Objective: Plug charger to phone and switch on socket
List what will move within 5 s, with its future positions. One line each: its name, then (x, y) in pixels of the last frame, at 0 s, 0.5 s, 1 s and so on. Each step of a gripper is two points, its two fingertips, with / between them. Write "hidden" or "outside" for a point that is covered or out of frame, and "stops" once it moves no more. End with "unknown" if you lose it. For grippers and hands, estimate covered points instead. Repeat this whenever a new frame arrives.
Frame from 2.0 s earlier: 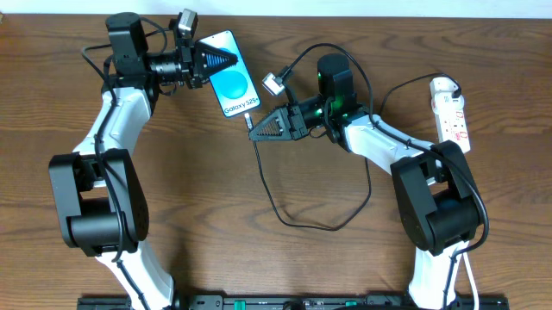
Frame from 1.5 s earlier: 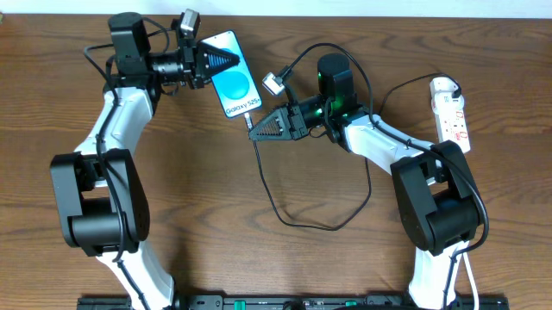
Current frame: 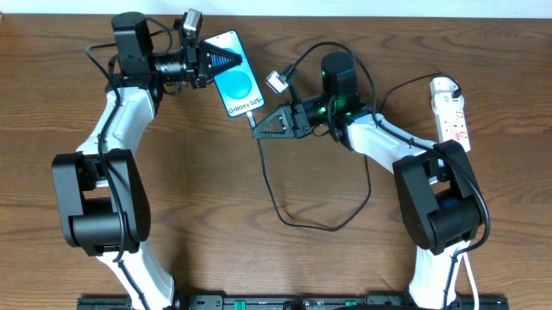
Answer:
robot's right gripper: (266, 141)/(266, 141) (263, 144)/(263, 144) (266, 142)/(266, 142) (266, 141)/(266, 141) (266, 141)/(266, 141) (270, 138)/(270, 138) (275, 134)/(275, 134) (270, 137)/(270, 137) (267, 133)/(267, 133) stops

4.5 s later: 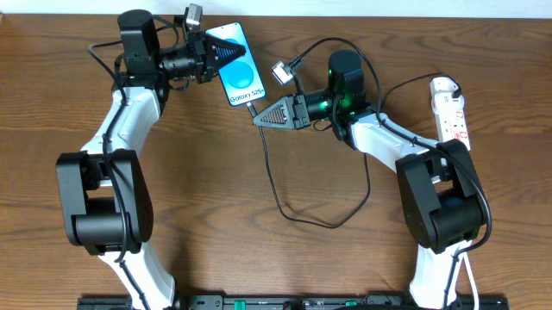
blue-screen Galaxy smartphone: (235, 65) (234, 65) (229, 61) (229, 61) (229, 60) (229, 60) (229, 60) (229, 60) (228, 59) stops
robot's left gripper: (247, 55)/(247, 54) (245, 54)/(246, 54) (240, 50)/(240, 50) (240, 49)/(240, 48) stops
robot's right gripper: (266, 130)/(266, 130) (266, 128)/(266, 128) (267, 126)/(267, 126) (262, 126)/(262, 126) (262, 126)/(262, 126) (262, 126)/(262, 126) (262, 126)/(262, 126) (262, 125)/(262, 125) (262, 124)/(262, 124) (262, 123)/(262, 123) (260, 119)/(260, 119)

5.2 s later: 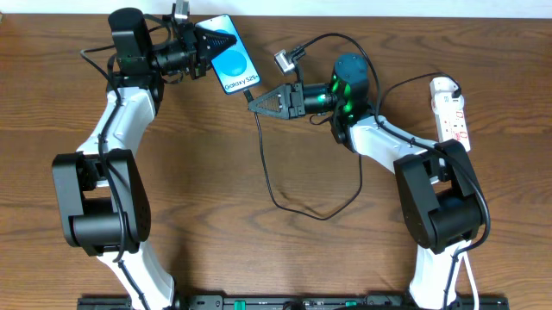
blue-screen Galaxy smartphone: (227, 54) (226, 47) (227, 44) (230, 45) (231, 46) (232, 46) (234, 47) (236, 47) (237, 47) (240, 49) (241, 61)
robot's left gripper: (237, 43)/(237, 43) (236, 33)/(236, 32) (236, 33)/(236, 33) (241, 35)/(241, 34) (241, 35)/(241, 34) (242, 36)/(242, 36) (244, 37)/(244, 36) (247, 37)/(247, 37) (248, 37)/(248, 37) (252, 38)/(252, 37) (252, 38)/(252, 38)
robot's right gripper: (260, 119)/(260, 119) (261, 119)/(261, 119) (265, 116)/(265, 116) (265, 116)/(265, 116) (265, 117)/(265, 117) (265, 117)/(265, 117) (266, 118)/(266, 118) (271, 116)/(271, 116) stops

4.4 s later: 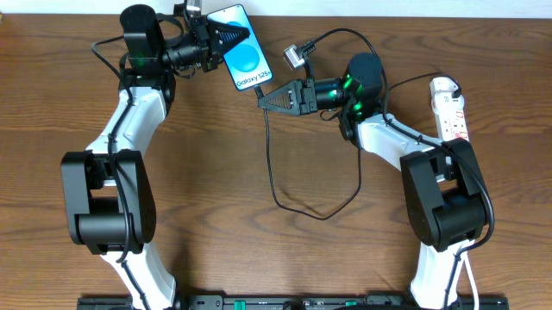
blue-screen Galaxy smartphone: (240, 47) (241, 60) (242, 72) (242, 88) (240, 111) (237, 123) (237, 131) (235, 135) (235, 139) stops
black charging cable: (335, 146) (334, 150) (334, 154) (334, 160) (333, 171) (332, 176) (332, 179) stops
robot's left gripper: (252, 38)/(252, 37) (252, 38)/(252, 37) (253, 46)/(254, 46) (254, 82)/(254, 81) (248, 108)/(249, 107) (247, 115)/(248, 115) (244, 124)/(245, 124) (243, 129)/(243, 129) (242, 132)/(243, 132) (240, 133)/(245, 130) (238, 134)/(248, 127)
robot's right gripper: (271, 116)/(271, 116) (271, 117)/(271, 116) (276, 118)/(272, 115) (297, 109)/(293, 108) (293, 107)/(293, 108) (290, 115)/(295, 116) (287, 110)/(295, 109) stops

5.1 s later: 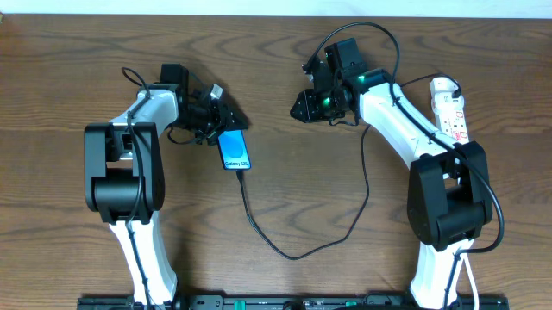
robot's left gripper: (237, 135)/(247, 127) (229, 137)/(243, 128) (224, 138)/(239, 130) (215, 139)/(232, 131) (207, 138)/(224, 131) (183, 112)/(204, 106) (158, 80)/(186, 74) (151, 83)/(193, 75) stops
robot's right gripper: (289, 112)/(297, 111) (289, 112)/(298, 111) (289, 112)/(298, 111) (289, 112)/(298, 111) (289, 112)/(298, 111) (293, 110)/(296, 109) (340, 90)/(340, 90) (459, 87)/(459, 87) (481, 104)/(481, 104) (470, 113)/(470, 113) (470, 110)/(470, 110)

